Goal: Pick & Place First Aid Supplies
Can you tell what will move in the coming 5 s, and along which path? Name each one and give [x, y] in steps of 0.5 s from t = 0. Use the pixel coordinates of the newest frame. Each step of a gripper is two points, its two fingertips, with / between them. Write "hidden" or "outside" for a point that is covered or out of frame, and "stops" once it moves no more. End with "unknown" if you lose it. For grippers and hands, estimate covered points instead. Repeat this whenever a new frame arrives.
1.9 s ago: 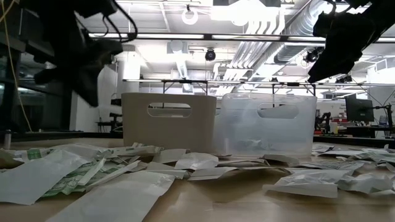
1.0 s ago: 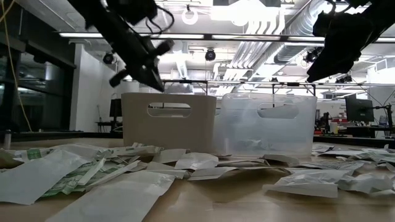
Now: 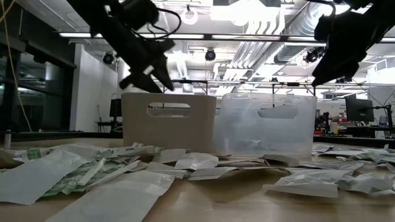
white bandage packet: [42, 151] [42, 151] [42, 151] [42, 151] [42, 151] [43, 148] [62, 131] [101, 98] [141, 65] [178, 58] [181, 72]
robot's left gripper: [165, 94]/[174, 88] [108, 86]/[108, 82] [58, 95]/[62, 92] [41, 128]/[45, 129] [33, 147]/[37, 150] [5, 168]/[6, 172] [0, 169]/[0, 170] [63, 128]/[63, 128] [143, 79]/[143, 79] [183, 62]/[183, 62] [177, 82]/[177, 82]
robot's right gripper: [314, 76]/[314, 85] [315, 75]/[316, 85] [313, 74]/[317, 85] [311, 73]/[316, 85] [309, 77]/[313, 89] [310, 80]/[313, 91] [310, 80]/[312, 91] [311, 81]/[311, 90] [308, 78]/[306, 86] [307, 77]/[304, 85] [305, 76]/[304, 85]

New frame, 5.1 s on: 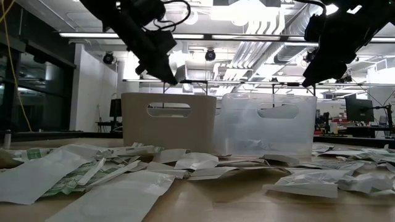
white bandage packet: [180, 75] [177, 94] hidden hidden hidden hidden hidden hidden hidden hidden hidden
robot's left gripper: [176, 84]/[176, 84] [174, 102]/[174, 102] [182, 101]/[182, 102] [175, 105]/[175, 106] [141, 93]/[138, 92] [88, 81]/[70, 77] [56, 71]/[17, 66] [21, 108]/outside outside outside outside

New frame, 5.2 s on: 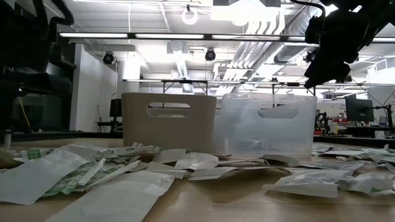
cream bandage packet: [6, 152] [37, 87] [126, 46] [173, 57] [181, 91] [180, 104] hidden hidden hidden hidden hidden
robot's left gripper: outside [18, 72]/[18, 72] [134, 28]/[134, 28] [170, 54]/[170, 54] [179, 93]/[179, 93] [178, 98]/[179, 98] [180, 97]/[180, 98] [156, 90]/[153, 88] [105, 77]/[90, 70] [96, 87]/[72, 85] [85, 126]/[56, 127]

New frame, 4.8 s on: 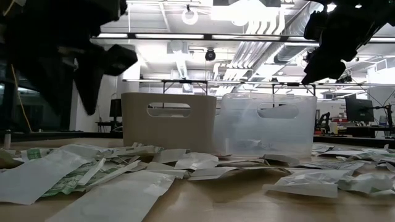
printed bandage wrapper: hidden hidden hidden hidden hidden [45, 117] [109, 81] [205, 65] [242, 89] [249, 120] [252, 144]
robot's left gripper: [90, 111]/[63, 111] [87, 141]/[58, 144] [77, 155]/[48, 159] [55, 165]/[49, 165] [55, 158]/[55, 158] [74, 108]/[74, 108] [132, 70]/[132, 70] [216, 58]/[216, 58] [241, 85]/[241, 85] [237, 95]/[238, 95] [224, 84]/[227, 80]

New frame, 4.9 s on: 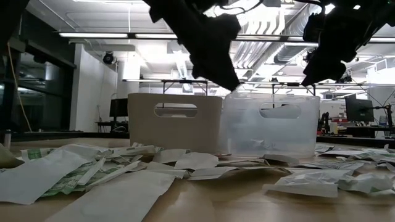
robot's left gripper: [233, 89]/[237, 86] [163, 68]/[159, 65] [33, 61]/[17, 51] outside outside outside outside outside outside outside outside
robot's right gripper: [305, 74]/[303, 84] [307, 74]/[304, 85] [307, 74]/[305, 85] [306, 74]/[306, 86] [306, 73]/[306, 86] [305, 73]/[307, 86] [305, 73]/[307, 86] [305, 73]/[307, 86] [305, 74]/[308, 87] [307, 79]/[310, 90] [310, 81]/[313, 92]

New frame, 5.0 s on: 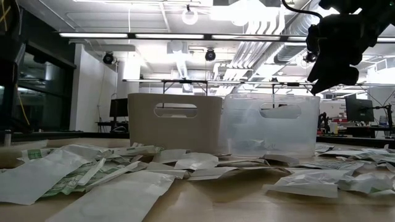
white paper wrapper: hidden hidden [52, 57] [157, 68] [202, 66] [236, 88] [238, 135] [239, 146] stops
robot's left gripper: outside outside [63, 50]/[63, 50] [155, 60]/[155, 60] [197, 60]/[197, 60] [229, 82]/[229, 82] [230, 93]/[231, 91] [217, 81]/[223, 74] [120, 65]/[109, 59] outside outside
robot's right gripper: [310, 81]/[313, 92] [309, 82]/[313, 92] [308, 82]/[312, 93] [304, 80]/[308, 90] [301, 77]/[304, 87] [300, 75]/[301, 85] [303, 74]/[303, 85] [304, 73]/[304, 85] [304, 72]/[306, 85] stops

